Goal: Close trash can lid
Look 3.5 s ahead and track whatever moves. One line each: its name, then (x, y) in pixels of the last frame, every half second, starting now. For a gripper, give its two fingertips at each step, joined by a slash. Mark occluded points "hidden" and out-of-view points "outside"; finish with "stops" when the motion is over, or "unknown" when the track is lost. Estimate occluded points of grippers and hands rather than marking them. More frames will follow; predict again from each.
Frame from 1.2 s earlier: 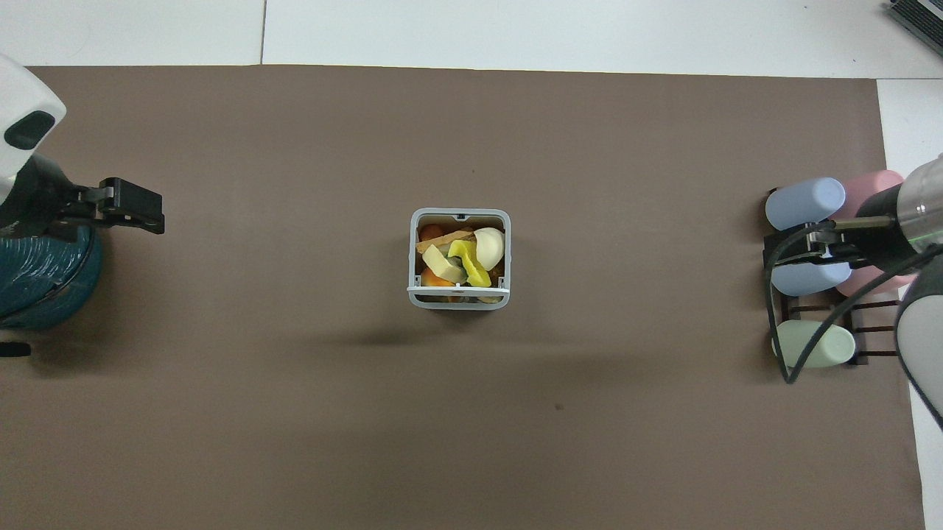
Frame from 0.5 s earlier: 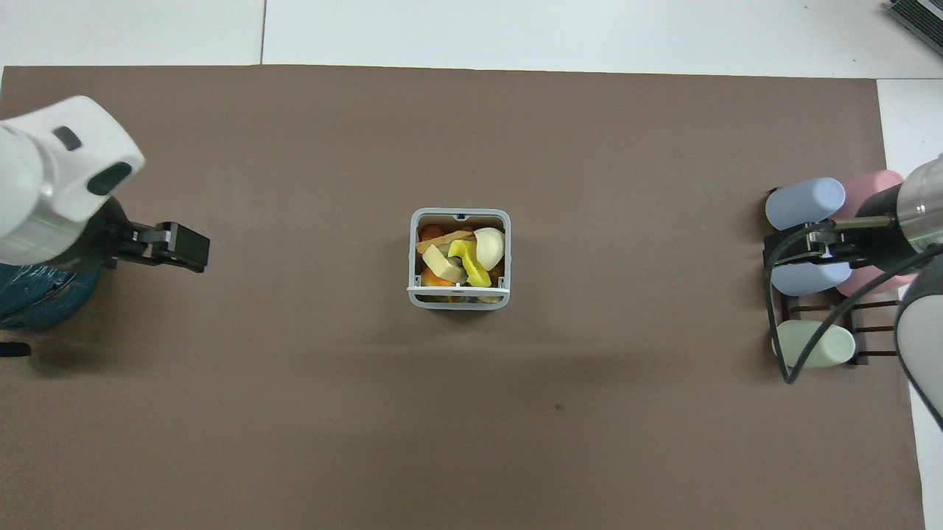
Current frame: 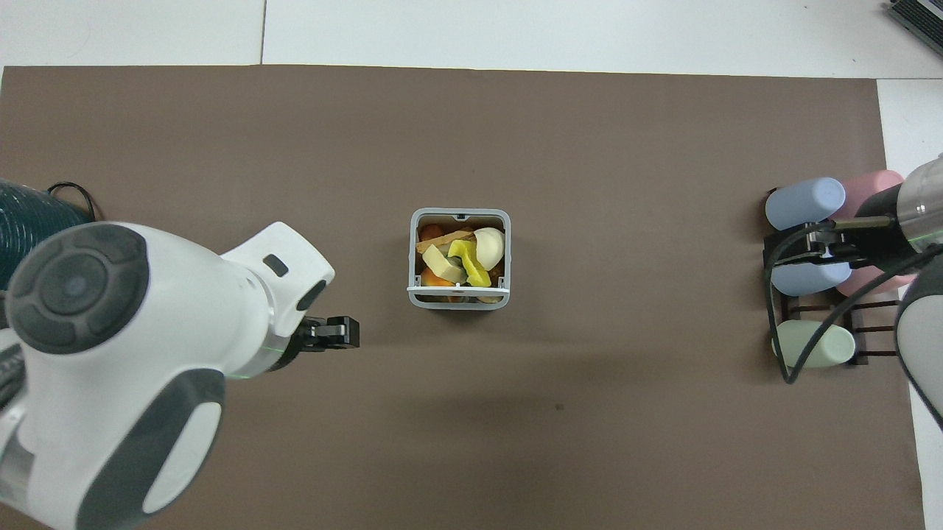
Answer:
white trash can lid: (460, 292) (460, 292) (460, 281) (460, 264) stops
robot's left gripper: (343, 337)/(279, 340) (441, 343)/(430, 346) (445, 255)/(436, 259) (452, 222)/(444, 226) (465, 217)/(457, 221) (454, 230)/(443, 235) (365, 241)/(346, 246) (123, 237)/(55, 242)

